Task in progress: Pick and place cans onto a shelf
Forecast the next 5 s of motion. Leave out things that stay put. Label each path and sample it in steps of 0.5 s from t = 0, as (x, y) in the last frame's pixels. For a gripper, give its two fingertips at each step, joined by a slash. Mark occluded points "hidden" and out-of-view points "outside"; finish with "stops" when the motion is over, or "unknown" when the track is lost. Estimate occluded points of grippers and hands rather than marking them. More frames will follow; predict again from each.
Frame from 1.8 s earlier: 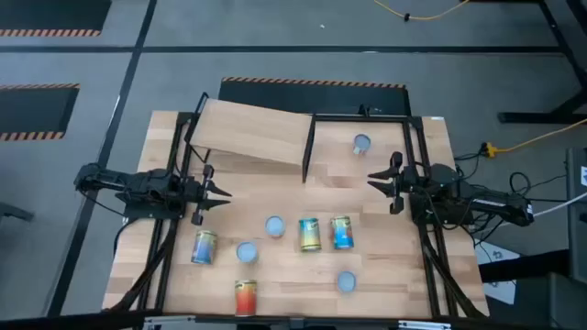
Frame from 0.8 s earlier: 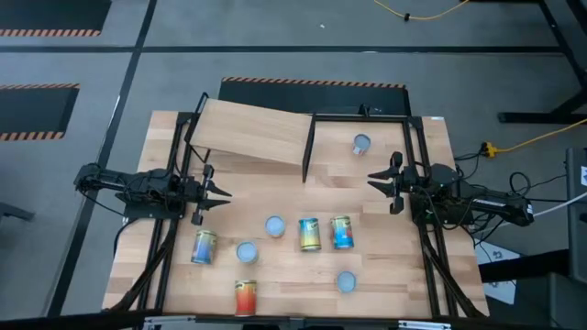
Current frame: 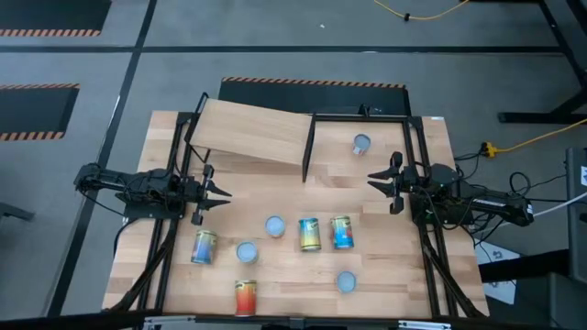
robot's right gripper: (367, 182)/(368, 176) (367, 182)/(368, 176) (368, 183)/(367, 178) (368, 184)/(367, 174) (377, 169)/(376, 158) (370, 152)/(375, 143) (367, 140)/(376, 133) (364, 141)/(373, 134) (359, 146)/(367, 138) stops

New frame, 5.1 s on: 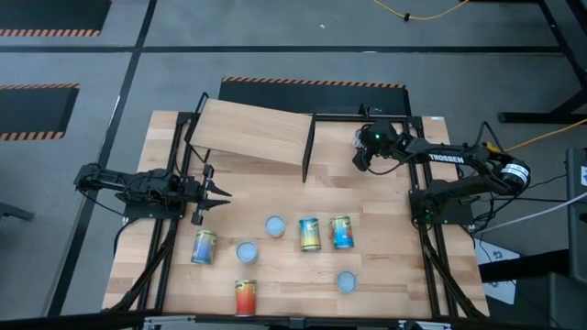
white can with red lettering: (361, 140) (362, 139) (363, 139) (364, 142) (364, 145) (348, 170) (334, 190) (330, 198) (331, 202) (329, 206) (325, 210)
robot's left gripper: (232, 197)/(231, 202) (232, 197)/(231, 202) (232, 197)/(231, 202) (232, 197)/(231, 202) (232, 197)/(231, 202) (227, 190)/(226, 196) (229, 187)/(228, 193) (261, 187)/(260, 193) (307, 197)/(305, 202) (326, 204)/(324, 209) (324, 206)/(322, 211)
robot's right gripper: (356, 148)/(364, 139) (360, 147)/(367, 139) (360, 143)/(362, 141) (360, 143)/(360, 143) (359, 153)/(359, 152) (343, 177)/(343, 177) (334, 200)/(334, 199) (333, 207)/(332, 207) (334, 212)/(334, 212) (333, 213)/(332, 212) (330, 216)/(330, 216)

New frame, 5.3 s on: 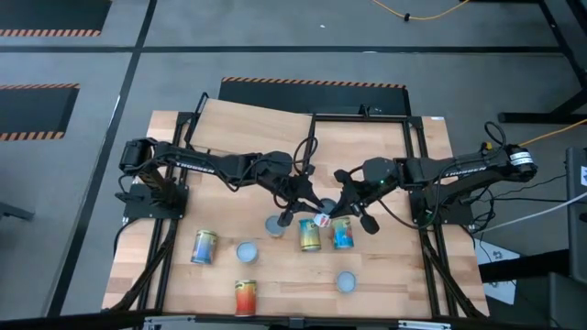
white can with red lettering: (325, 213) (325, 212) (325, 217) (325, 220) (324, 220) (324, 220) (325, 218) (325, 212) (326, 210) (321, 197) (290, 146)
robot's left gripper: (323, 209)/(321, 214) (323, 208)/(321, 213) (320, 215)/(317, 219) (321, 215)/(318, 220) (323, 211)/(318, 219) (321, 215)/(317, 222) (319, 218)/(319, 219) (321, 215)/(321, 215) (322, 213)/(321, 214) (321, 206)/(321, 207) (286, 144)/(286, 145)
robot's right gripper: (329, 216)/(329, 216) (329, 216)/(329, 215) (328, 218)/(328, 217) (328, 218)/(327, 217) (327, 217)/(327, 217) (326, 217)/(326, 216) (326, 216)/(325, 216) (325, 216)/(324, 214) (327, 218)/(324, 213) (358, 209)/(355, 204) (363, 204)/(361, 199)

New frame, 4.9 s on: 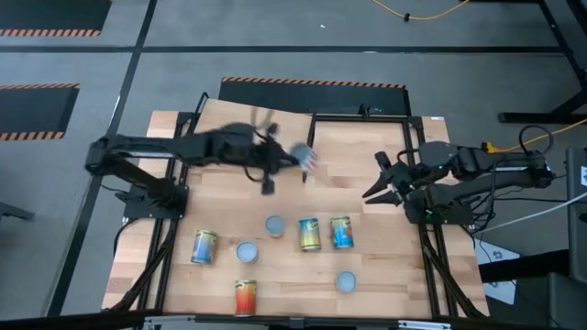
white can with red lettering: (305, 158) (232, 100) (214, 90) hidden hidden hidden hidden hidden hidden hidden (218, 107)
robot's left gripper: (299, 160)/(299, 161) (234, 105)/(234, 106) (217, 92)/(218, 93) (223, 97)/(224, 98) (224, 102)/(224, 103) (224, 103)/(224, 103) (223, 102)/(225, 104) (222, 102)/(226, 104) (222, 101)/(226, 104) (244, 113)/(247, 117) (264, 140)/(265, 145)
robot's right gripper: (365, 203)/(362, 198) (358, 206)/(356, 201) (353, 208)/(351, 203) (353, 209)/(350, 204) (353, 209)/(350, 204) (353, 209)/(350, 204) (353, 209)/(350, 203) (353, 209)/(350, 204) (353, 209)/(351, 204) (357, 235)/(354, 230) (359, 267)/(357, 262)

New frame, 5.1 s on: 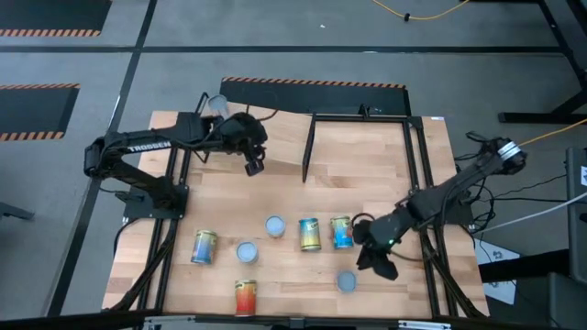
can with orange and teal label: (346, 281) (346, 281) (346, 281) (347, 282) (349, 283) (351, 284) (347, 278) (334, 251) (316, 201) (297, 152) (292, 135)
robot's left gripper: (265, 143)/(266, 148) (267, 150)/(268, 155) (267, 150)/(268, 155) (267, 150)/(268, 155) (267, 150)/(268, 155) (267, 150)/(268, 155) (267, 152)/(268, 156) (272, 172)/(271, 177) (272, 180)/(271, 185) stops
robot's right gripper: (359, 270)/(358, 266) (353, 273)/(354, 268) (353, 275)/(354, 271) (352, 274)/(353, 270) (352, 273)/(352, 271) (353, 273)/(353, 273) (351, 269)/(351, 269) (329, 251)/(329, 250) (313, 216)/(313, 216) (305, 141)/(305, 140) (298, 126)/(298, 125)

